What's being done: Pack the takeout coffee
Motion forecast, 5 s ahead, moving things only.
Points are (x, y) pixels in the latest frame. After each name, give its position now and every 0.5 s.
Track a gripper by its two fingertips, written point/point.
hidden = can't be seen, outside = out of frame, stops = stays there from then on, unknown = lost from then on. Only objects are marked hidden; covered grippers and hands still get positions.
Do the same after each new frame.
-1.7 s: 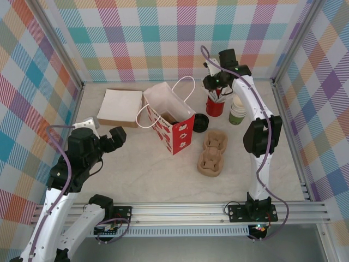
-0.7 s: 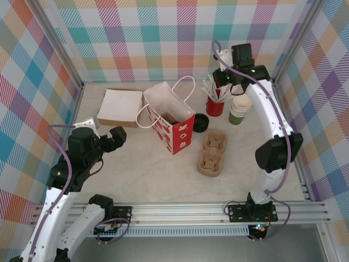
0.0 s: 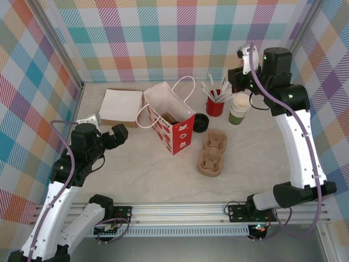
white wrapped straw: (229, 90) (191, 89) (164, 94) (159, 103) hidden hidden hidden hidden hidden hidden hidden
robot's left gripper: (103, 134)/(123, 127) (103, 133)/(122, 126) (102, 134)/(121, 126) (101, 134)/(120, 125) (96, 127)/(114, 116) (92, 129)/(101, 115) (101, 124)/(105, 114) (103, 122)/(106, 117) (104, 121)/(105, 119) (101, 118)/(103, 116) (96, 113)/(100, 108)
robot's right gripper: (228, 72)/(228, 72) (197, 78)/(197, 78) (169, 81)/(169, 81) (162, 85)/(167, 82) (191, 101)/(206, 92) (210, 133)/(230, 127) (216, 143)/(236, 140) (215, 142)/(235, 140) (213, 142)/(233, 140) stops

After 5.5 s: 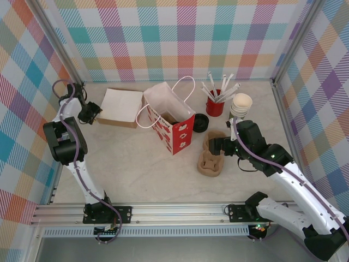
white paper napkin: (121, 105) (120, 105) (119, 103) (113, 97) (107, 92) (130, 101) (142, 108) (145, 111) (155, 102) (165, 92) (165, 96)
robot's left gripper: (96, 120)/(100, 114) (97, 117)/(98, 116) (96, 111)/(96, 111) (101, 91)/(101, 91) (101, 69)/(101, 69) (111, 76)/(111, 76) (133, 89)/(133, 89) (142, 90)/(142, 90) (134, 80)/(141, 87) (98, 98)/(118, 106) (96, 123)/(117, 123)
robot's right gripper: (211, 142)/(231, 139) (211, 142)/(231, 140) (211, 143)/(231, 140) (211, 141)/(231, 136) (197, 132)/(213, 118) (170, 117)/(179, 95) (147, 125)/(150, 101) (143, 119)/(145, 110) (153, 106)/(154, 105) (165, 87)/(166, 86) (166, 94)/(166, 93)

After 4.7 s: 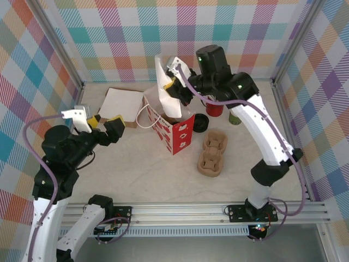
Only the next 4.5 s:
white paper napkin: (167, 89) (164, 100) (164, 112) (164, 115) stops
robot's left gripper: (101, 115)/(121, 116) (96, 123)/(117, 122) (96, 124)/(118, 123) (97, 124)/(118, 122) (98, 124)/(119, 123) (97, 127)/(117, 122) (98, 139)/(118, 132) (102, 137)/(122, 132) (103, 137)/(123, 133) (103, 132)/(122, 128)
robot's right gripper: (165, 88)/(165, 88) (165, 101)/(165, 101) (167, 115)/(167, 115) (169, 121)/(170, 119) (168, 120)/(173, 111) (177, 108)/(187, 93) (223, 124)/(245, 115) (240, 140)/(262, 141) (236, 133)/(255, 136) (234, 127)/(252, 129)

